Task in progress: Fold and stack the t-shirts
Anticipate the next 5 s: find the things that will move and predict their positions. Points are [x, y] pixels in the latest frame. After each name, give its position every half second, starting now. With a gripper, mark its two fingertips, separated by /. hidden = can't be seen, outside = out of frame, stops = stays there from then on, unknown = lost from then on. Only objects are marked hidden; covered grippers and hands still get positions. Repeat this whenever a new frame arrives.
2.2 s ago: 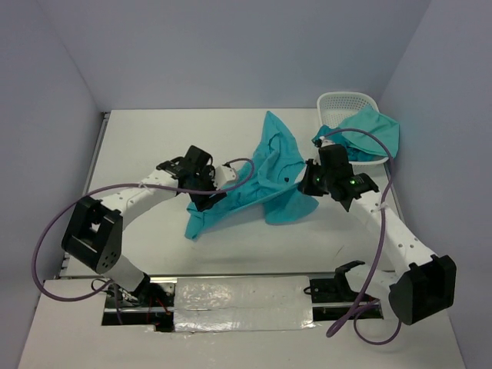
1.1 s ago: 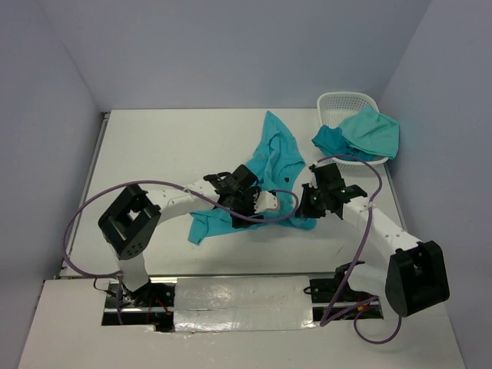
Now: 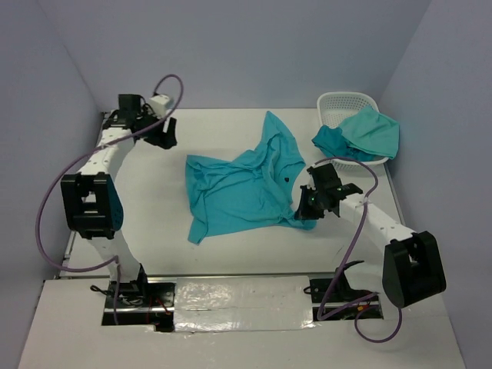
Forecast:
teal t-shirt: [249, 184] [249, 184] [250, 184] [253, 182] [236, 93] [231, 138] [226, 187] [224, 191] [222, 191] [220, 195] [211, 201]
robot's left gripper: [163, 136]/[178, 143] [202, 224]/[199, 241] [199, 229]/[197, 243] [196, 209]/[196, 209] [143, 64]/[143, 64] [149, 147]/[149, 147] [138, 225]/[138, 225] [136, 233]/[136, 233] [135, 235]/[135, 235] [130, 243]/[130, 243] [110, 187]/[126, 196]
robot's right gripper: [296, 217]/[296, 217] [295, 215]/[295, 215] [295, 215]/[295, 215] [295, 209]/[295, 209] [325, 55]/[325, 55] [296, 170]/[296, 170] [264, 245]/[283, 242] [275, 224]/[295, 227] [275, 233]/[275, 233] [302, 236]/[306, 240] [285, 178]/[301, 186]

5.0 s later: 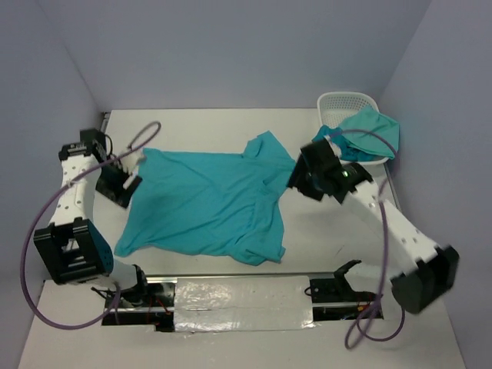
teal t-shirt: [211, 201] [211, 201] [199, 195] [193, 191] [191, 189] [191, 189] [193, 188] [199, 189] [200, 190] [199, 187] [196, 181]
robot's left gripper: [110, 196]/[127, 207] [135, 158]/[148, 161] [130, 153]/[142, 155] [117, 144]/[137, 146] [91, 156]/[113, 157] [93, 202]/[114, 202] [94, 203]/[115, 202] [96, 204]/[116, 203] [91, 164]/[112, 165] [127, 159]/[144, 161] [124, 140]/[142, 141]
robot's right gripper: [288, 185]/[304, 193] [267, 137]/[272, 138] [252, 139]/[254, 140] [262, 95]/[274, 100] [238, 170]/[250, 169] [246, 203]/[261, 200] [270, 208]/[270, 208] [278, 232]/[283, 234] [267, 147]/[271, 148] [252, 149]/[253, 149] [260, 127]/[260, 128]

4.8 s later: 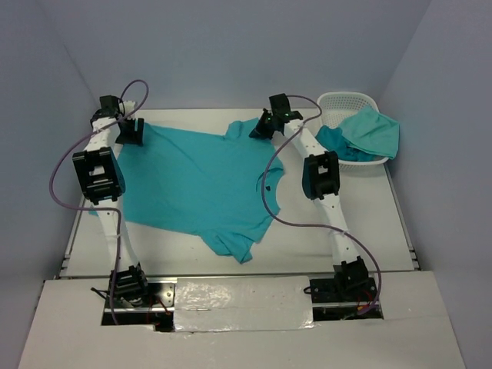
teal t-shirt: [196, 181] [195, 179] [194, 179] [194, 179] [221, 179] [224, 180] [224, 180] [224, 180] [224, 179] [223, 166] [223, 159]
robot's left gripper: [124, 144]/[142, 145] [122, 138]/[142, 139] [77, 182]/[98, 181] [81, 203]/[103, 202] [89, 205]/[108, 206] [115, 214]/[134, 219] [119, 219]/[136, 223] [132, 221]/[133, 221] [134, 219]/[134, 219] [137, 177]/[137, 177] [139, 170]/[139, 170]
robot's right gripper: [250, 136]/[251, 136] [263, 105]/[277, 110] [260, 195]/[277, 197] [263, 204]/[271, 206] [299, 193]/[299, 193] [288, 185]/[307, 188] [266, 245]/[282, 243] [269, 250]/[280, 249] [275, 243]/[275, 243] [282, 175]/[282, 175] [282, 154]/[282, 154]

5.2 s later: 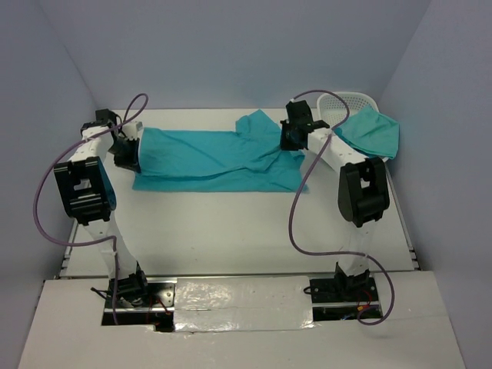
teal t-shirt: [223, 158] [223, 158] [223, 158] [223, 158] [223, 158] [223, 158] [223, 158] [223, 158] [223, 160] [224, 182] [221, 201]
robot's left gripper: [139, 171]/[139, 171] [131, 164]/[138, 163] [132, 167]/[139, 170] [151, 172]/[151, 172] [163, 180]/[163, 180] [162, 169]/[162, 169] [148, 144]/[152, 145] [120, 169]/[133, 170] [134, 185]/[140, 184] [131, 204]/[131, 204] [118, 240]/[126, 241]
robot's right gripper: [283, 149]/[283, 149] [277, 137]/[285, 138] [283, 161]/[297, 162] [284, 182]/[291, 183] [283, 187]/[289, 188] [285, 192]/[290, 193] [287, 192]/[294, 194] [291, 177]/[308, 183] [291, 186]/[295, 188] [304, 210]/[304, 210] [308, 215]/[320, 221]

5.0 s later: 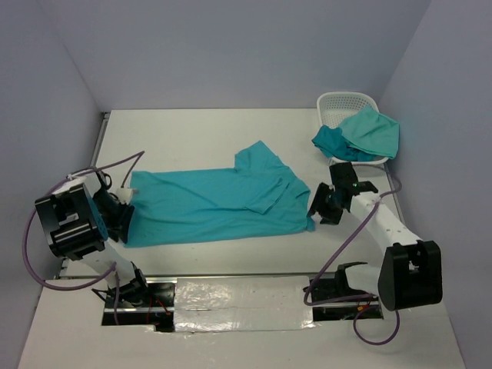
robot's left gripper: [118, 240]/[126, 241] [116, 200]/[126, 202] [127, 205]/[136, 207] [135, 209]/[136, 209] [135, 208]/[135, 208] [135, 209]/[135, 209] [135, 210]/[135, 210] [134, 208]/[134, 208] [133, 205]/[133, 205] [132, 197]/[137, 198] [147, 129]/[155, 133]
robot's right gripper: [308, 215]/[320, 221] [282, 174]/[292, 176] [280, 179]/[290, 180] [285, 182]/[285, 182] [284, 171]/[299, 171] [234, 183]/[243, 175] [217, 212]/[223, 200] [225, 202]/[225, 202] [232, 198]/[232, 198] [223, 197]/[233, 189] [287, 166]/[287, 166]

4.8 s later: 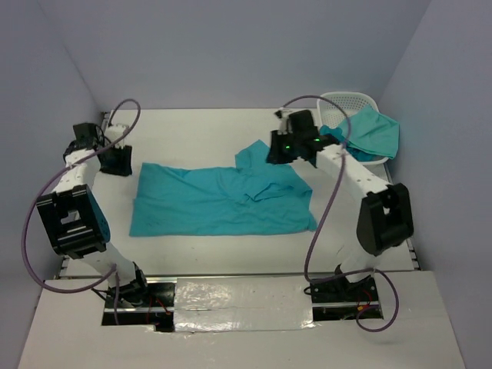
robot's left gripper: [120, 170]/[133, 172] [251, 177]/[254, 188] [254, 188]/[256, 197] [256, 197]/[256, 200] [255, 197]/[255, 197] [246, 184]/[246, 184] [252, 181]/[253, 186] [259, 187]/[259, 192] [255, 184]/[255, 184] [246, 180]/[246, 180] [242, 182]/[242, 182]
robot's right gripper: [265, 162]/[268, 161] [290, 179]/[294, 180] [286, 182]/[293, 184] [284, 183]/[291, 185] [287, 185]/[287, 185] [283, 168]/[285, 169] [282, 156]/[290, 159] [287, 176]/[295, 179] [294, 198]/[302, 201] [298, 208]/[303, 210] [305, 210]/[306, 211]

